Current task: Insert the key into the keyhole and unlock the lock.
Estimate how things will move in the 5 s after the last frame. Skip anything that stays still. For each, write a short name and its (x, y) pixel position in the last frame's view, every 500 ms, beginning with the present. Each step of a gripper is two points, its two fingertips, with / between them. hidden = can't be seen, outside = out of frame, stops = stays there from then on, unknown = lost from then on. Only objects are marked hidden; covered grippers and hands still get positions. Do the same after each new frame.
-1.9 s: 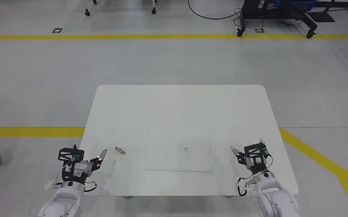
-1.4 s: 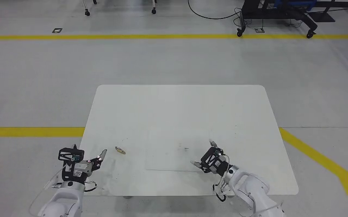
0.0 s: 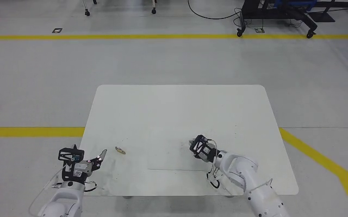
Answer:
small silver key: (190, 144) (201, 138) (206, 136) (195, 137) (192, 137) (186, 139) (181, 142) (178, 146) (176, 149) (174, 153) (174, 154)
robot's left gripper: (73, 146)/(108, 151) (73, 146)/(108, 151) (73, 146)/(108, 151) (102, 140)/(123, 146) (117, 140)/(132, 148) (158, 140)/(162, 146) (174, 143)/(176, 147) (176, 144)/(176, 144) (174, 147)/(174, 147) (171, 154)/(171, 154) (170, 153)/(170, 153)
robot's right gripper: (188, 143)/(189, 143) (204, 132)/(204, 132) (206, 133)/(206, 133) (196, 133)/(196, 133) (195, 133)/(195, 133) (186, 135)/(186, 135) (180, 138)/(180, 138) (179, 139)/(179, 139) (177, 147)/(176, 149) (174, 154)/(174, 155) (173, 160)/(173, 160)

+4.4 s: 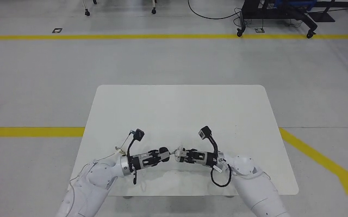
small silver key: (174, 152) (174, 154) (175, 152) (177, 148) (178, 145) stops
robot's left gripper: (171, 153)/(171, 153) (170, 153)/(170, 153) (139, 140)/(146, 146) (105, 142)/(126, 163) (109, 129)/(130, 152) (113, 130)/(123, 161) (118, 137)/(119, 159) (121, 147)/(121, 149) (121, 149)/(121, 149) (121, 149)/(121, 149) (122, 145)/(122, 145)

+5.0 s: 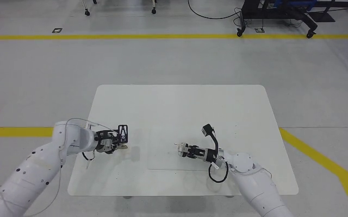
small silver key: (178, 145) (178, 145) (178, 145) (188, 124) (178, 119) (176, 123) (180, 127) (178, 128) (179, 128) (182, 127) (185, 130)
brass padlock: (122, 146) (128, 139) (135, 132) (156, 128) (171, 130) (165, 127) (164, 120) (163, 121) (163, 121) (163, 122) (165, 127)
robot's left gripper: (122, 145)/(122, 145) (127, 136)/(127, 137) (133, 130)/(134, 131) (152, 125)/(152, 125) (168, 127)/(168, 127) (170, 125)/(170, 126) (166, 114)/(166, 114) (166, 115)/(166, 115) (166, 115)/(166, 115) (166, 115)/(166, 115) (167, 119)/(167, 119)
robot's right gripper: (178, 148)/(178, 148) (178, 148)/(178, 148) (178, 148)/(178, 148) (187, 128)/(187, 128) (177, 123)/(177, 123) (166, 131)/(166, 131) (178, 132)/(178, 132) (177, 133)/(177, 133) (174, 135)/(175, 135) (180, 130)/(180, 130) (189, 128)/(189, 128)

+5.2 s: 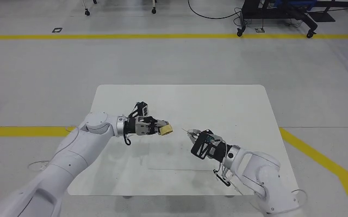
small silver key: (186, 131) (182, 135) (182, 137) (181, 137) (182, 137) (184, 136) (184, 136) (184, 136) (188, 137) (182, 137) (180, 136)
brass padlock: (165, 129) (173, 128) (175, 127) (176, 130) (176, 131) (177, 130) (176, 127) stops
robot's left gripper: (169, 125)/(169, 125) (176, 125)/(176, 125) (177, 125)/(177, 125) (178, 128)/(179, 127) (179, 129)/(179, 129) (179, 129)/(180, 129) (179, 125)/(179, 125) (179, 125)/(179, 125) (179, 123)/(179, 122) (180, 124)/(180, 124) (181, 125)/(181, 125)
robot's right gripper: (187, 133)/(187, 133) (184, 136)/(185, 136) (185, 138)/(185, 137) (184, 138)/(184, 137) (186, 137)/(186, 137) (188, 137)/(189, 136) (189, 136)/(189, 135) (189, 136)/(189, 135) (193, 137)/(193, 136) (186, 137)/(186, 136) (186, 135)/(186, 135)

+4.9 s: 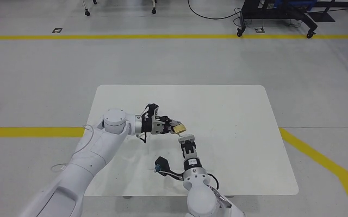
small silver key: (181, 136) (178, 135) (177, 131) (174, 130) (174, 129) (175, 127) (181, 125) (196, 124) (200, 122) (203, 122) (204, 122)
brass padlock: (178, 127) (176, 123) (173, 121) (170, 119) (170, 119) (170, 119) (170, 118) (180, 106) (192, 107) (196, 109) (197, 111)
robot's left gripper: (181, 125)/(181, 125) (179, 120)/(179, 120) (177, 118)/(177, 118) (172, 113)/(172, 113) (173, 115)/(173, 114) (174, 115)/(174, 115) (173, 115)/(173, 114) (182, 103)/(182, 103) (195, 104)/(195, 104) (198, 107)/(198, 107) (198, 108)/(198, 108)
robot's right gripper: (186, 136)/(186, 136) (184, 134)/(184, 133) (184, 131)/(184, 130) (182, 128)/(181, 128) (181, 127)/(181, 127) (182, 125)/(182, 125) (188, 123)/(188, 123) (204, 123)/(204, 123) (207, 121)/(207, 121) (209, 120)/(209, 120) (214, 122)/(213, 121)

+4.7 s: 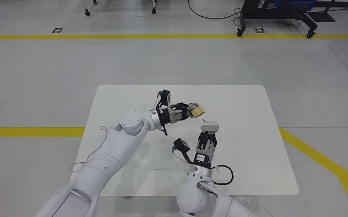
small silver key: (205, 122) (203, 122) (201, 122) (203, 122) (203, 122) (202, 122) (200, 122) (200, 121) (200, 120) stops
robot's right gripper: (213, 121)/(213, 121) (211, 122)/(211, 121) (210, 121)/(209, 121) (212, 121)/(211, 120) (211, 120)/(211, 120) (211, 120)/(211, 120) (208, 120)/(208, 120) (207, 120)/(207, 120) (211, 124)/(206, 116) (207, 129)/(207, 117) (201, 133)/(211, 121)

